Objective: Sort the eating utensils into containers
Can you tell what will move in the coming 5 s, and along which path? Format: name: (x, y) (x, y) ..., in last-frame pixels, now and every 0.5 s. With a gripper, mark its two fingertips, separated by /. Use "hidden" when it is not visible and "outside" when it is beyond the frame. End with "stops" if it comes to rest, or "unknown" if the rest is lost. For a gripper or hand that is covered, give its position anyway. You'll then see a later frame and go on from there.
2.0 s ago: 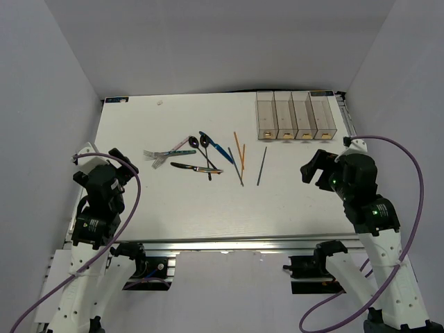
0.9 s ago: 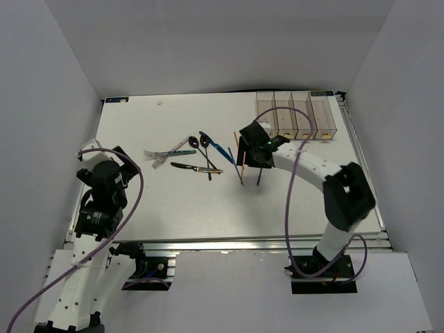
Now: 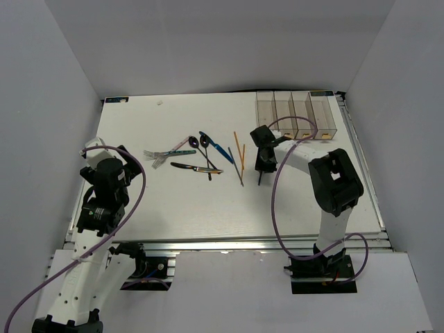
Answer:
dark teal chopstick: (262, 166) (261, 172) (268, 119) (269, 104) (267, 114) stops
orange chopstick: (239, 151) (239, 151) (239, 151) (239, 151) (239, 151) (239, 151) (239, 151) (239, 150) (239, 148) (251, 132) (262, 115)
robot's right gripper: (261, 171)/(264, 172) (262, 177)/(262, 177) (268, 110)/(268, 110) (269, 115)/(269, 115) (261, 116)/(274, 116) (237, 156)/(244, 156) (231, 151)/(236, 150) (237, 144)/(242, 142) (238, 147)/(238, 147) (237, 135)/(237, 135) (268, 106)/(268, 106)

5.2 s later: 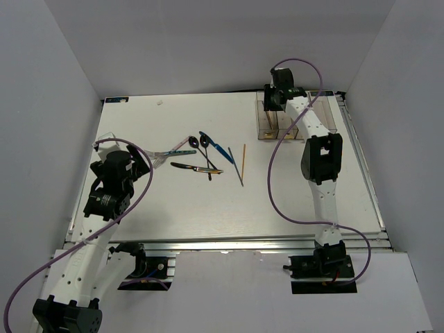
orange chopstick: (243, 164) (243, 164) (243, 164) (243, 164) (248, 156) (256, 137) (266, 112) (262, 115) hidden (259, 116) (259, 116)
robot's right gripper: (267, 109)/(275, 108) (259, 119)/(267, 119) (238, 154)/(245, 154) (242, 158)/(244, 158) (247, 156)/(247, 156) (259, 106)/(259, 106) (268, 101)/(268, 101) (261, 109)/(271, 109) (227, 166)/(236, 164) (234, 169)/(242, 166) (235, 159)/(236, 159)

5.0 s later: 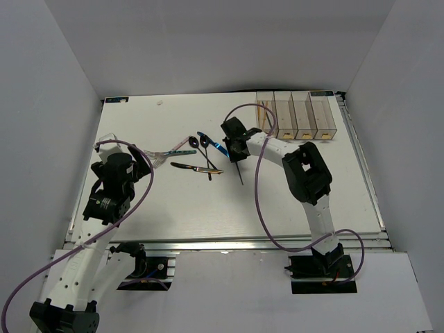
dark blue chopstick: (237, 166) (242, 158) (268, 103) (267, 106) (266, 115) hidden (266, 115) stops
robot's right gripper: (235, 160)/(237, 160) (242, 153)/(242, 153) (269, 93)/(269, 93) (267, 103)/(267, 103) (254, 104)/(267, 104) (214, 145)/(226, 139) (209, 150)/(219, 148) (207, 153)/(214, 152) (206, 153)/(212, 152) (204, 152)/(210, 151) (198, 146)/(203, 145)

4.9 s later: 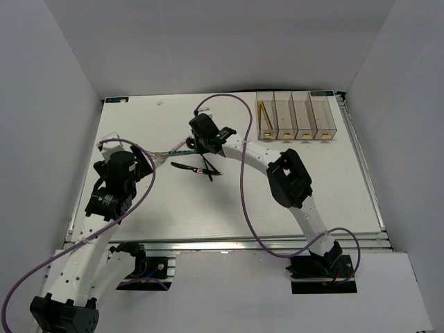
black spoon: (204, 158) (204, 158) (204, 158) (205, 158) (204, 158) (203, 159) (203, 159) (203, 159) (206, 159) (209, 160) (227, 129)
robot's right gripper: (200, 148)/(205, 147) (202, 152)/(206, 151) (205, 151)/(208, 150) (205, 152)/(209, 152) (204, 153)/(208, 152) (200, 151)/(204, 150) (199, 148)/(203, 147) (201, 150)/(204, 149) (204, 152)/(207, 151) (207, 153)/(207, 153) (223, 120)/(223, 120)

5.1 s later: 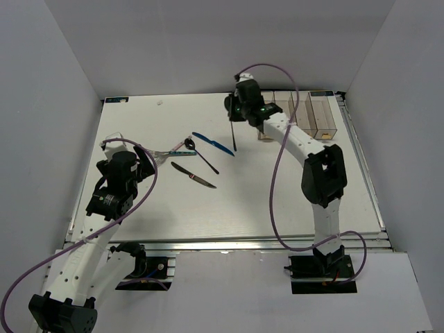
black spoon: (231, 123) (280, 101) (291, 101) (283, 111) (280, 117) (280, 117) (280, 117) (280, 117) (280, 117) hidden (280, 117)
black spoon: (201, 155) (201, 155) (201, 155) (201, 155) (201, 155) (201, 155) (205, 151) (205, 151) (214, 144) (244, 111) (281, 106)
robot's right gripper: (230, 114)/(230, 114) (282, 94)/(282, 94) (291, 96)/(291, 96) (279, 96)/(293, 98) (243, 109)/(262, 107) (199, 157)/(210, 150) (200, 156)/(208, 151) (205, 152)/(205, 152) (210, 152)/(210, 152) (261, 99)/(261, 99) (283, 106)/(283, 106)

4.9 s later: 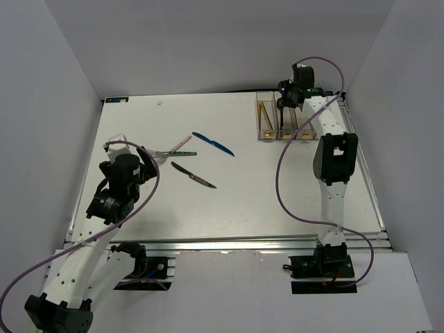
black spoon: (282, 103) (279, 115) stops
dark shiny metal knife: (194, 176) (194, 176) (194, 176) (194, 176) (194, 176) (194, 176) (194, 176) (194, 176) (189, 179) (194, 183) (201, 187)
robot's left gripper: (125, 171)/(149, 162) (126, 171)/(150, 163) (127, 172)/(150, 163) (128, 173)/(152, 165) (129, 174)/(153, 165) (155, 177)/(174, 165) (174, 177)/(189, 164) (176, 177)/(186, 169) (181, 174)/(181, 174) (190, 176)/(191, 175) (196, 180)/(197, 179)
robot's right gripper: (282, 103)/(282, 103) (276, 105)/(291, 108) (259, 115)/(278, 116) (225, 188)/(243, 181) (222, 196)/(239, 188) (240, 185)/(261, 180) (250, 189)/(271, 184) (252, 189)/(272, 185) (251, 188)/(272, 183) (246, 193)/(265, 187) (228, 194)/(243, 188)

